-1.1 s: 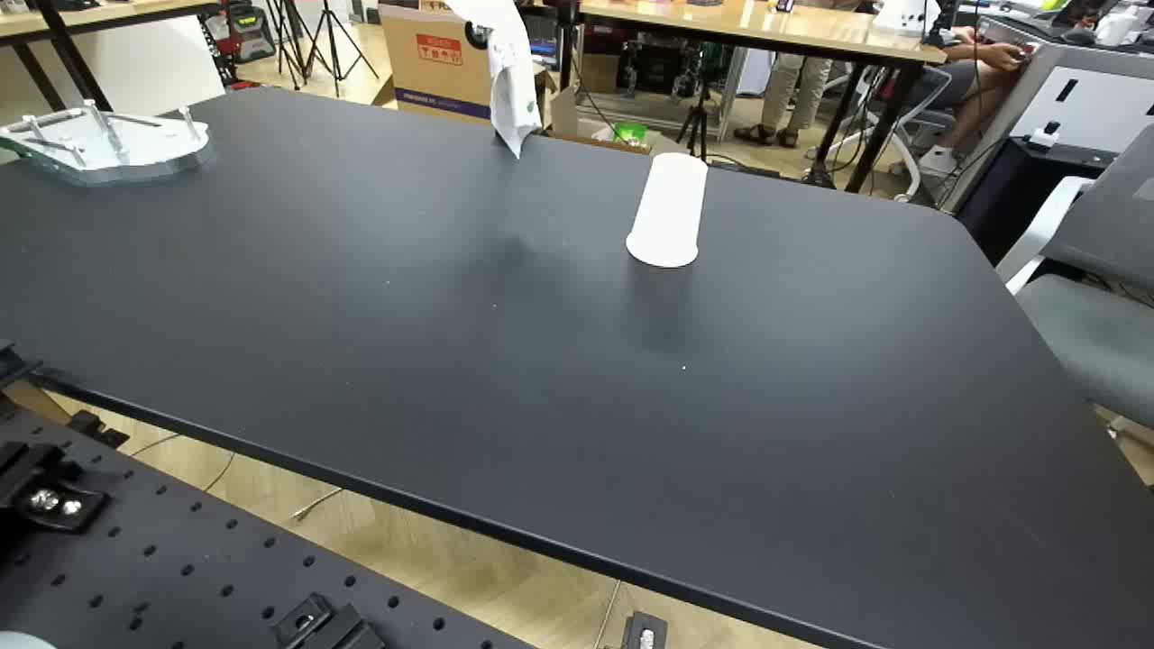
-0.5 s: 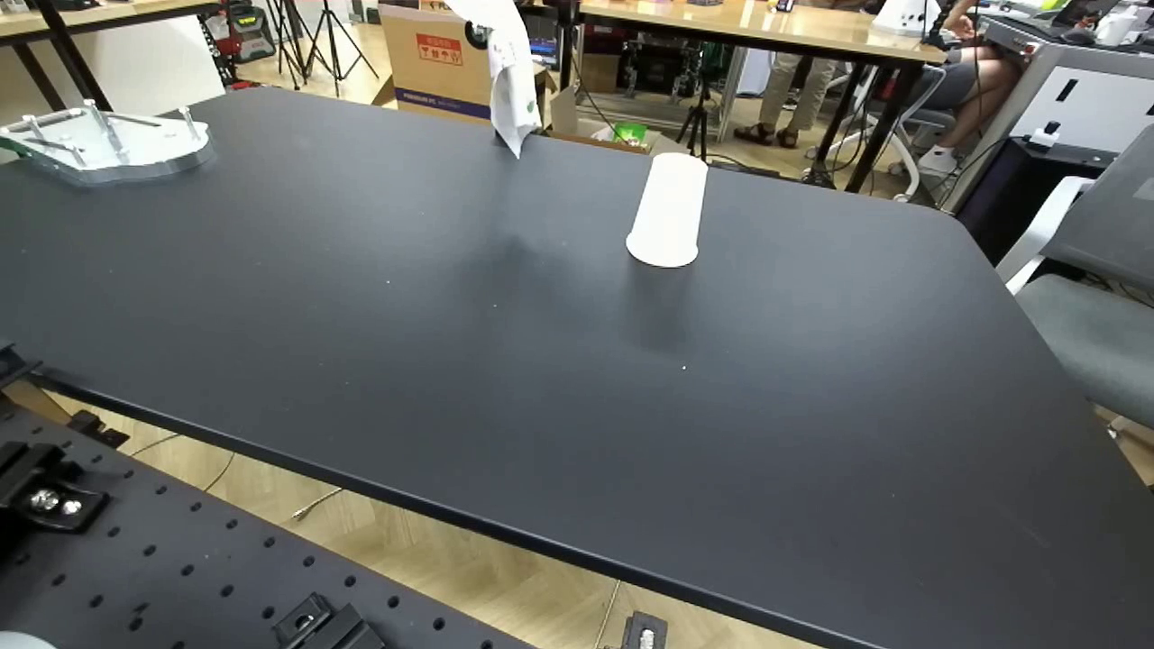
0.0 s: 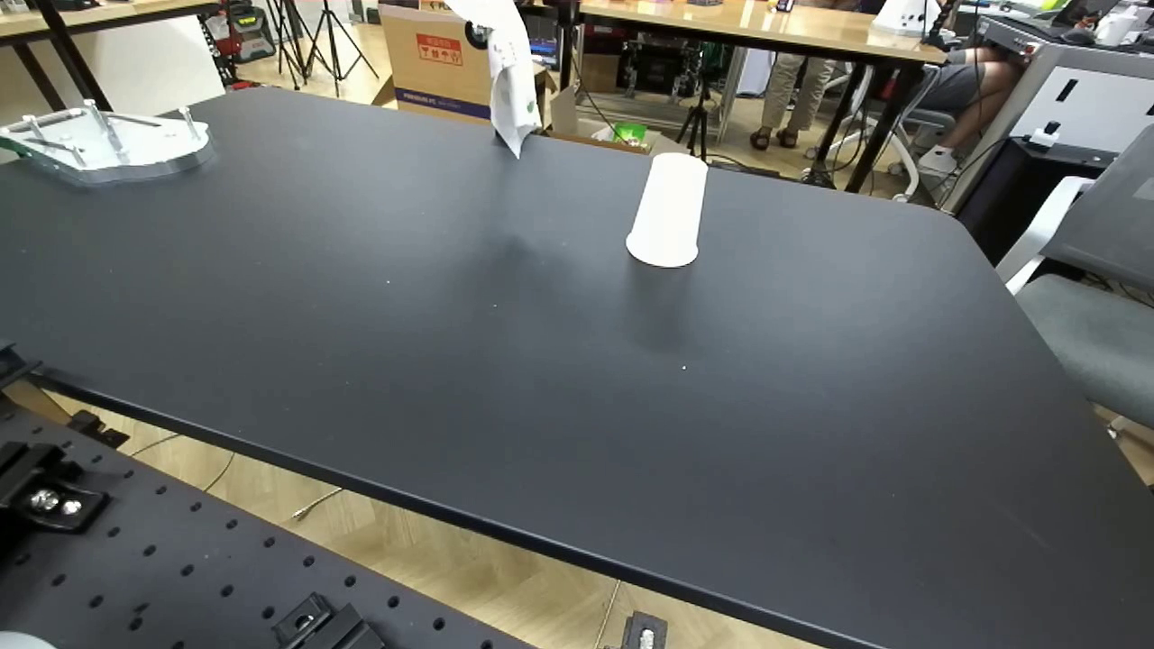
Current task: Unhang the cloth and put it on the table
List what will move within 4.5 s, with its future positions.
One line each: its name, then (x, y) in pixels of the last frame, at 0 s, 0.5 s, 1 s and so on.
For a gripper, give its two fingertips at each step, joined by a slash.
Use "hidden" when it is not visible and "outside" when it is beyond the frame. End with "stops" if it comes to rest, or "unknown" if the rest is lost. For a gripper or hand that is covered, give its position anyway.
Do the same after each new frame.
white cloth with green print: (505, 54) (505, 54) (505, 54) (505, 54) (504, 35) (447, 28) (356, 121) (359, 208) (397, 231) (427, 248)
black robot gripper: outside outside outside outside outside outside outside (367, 104)/(384, 106) (363, 115)/(406, 117) (312, 102)/(404, 104)

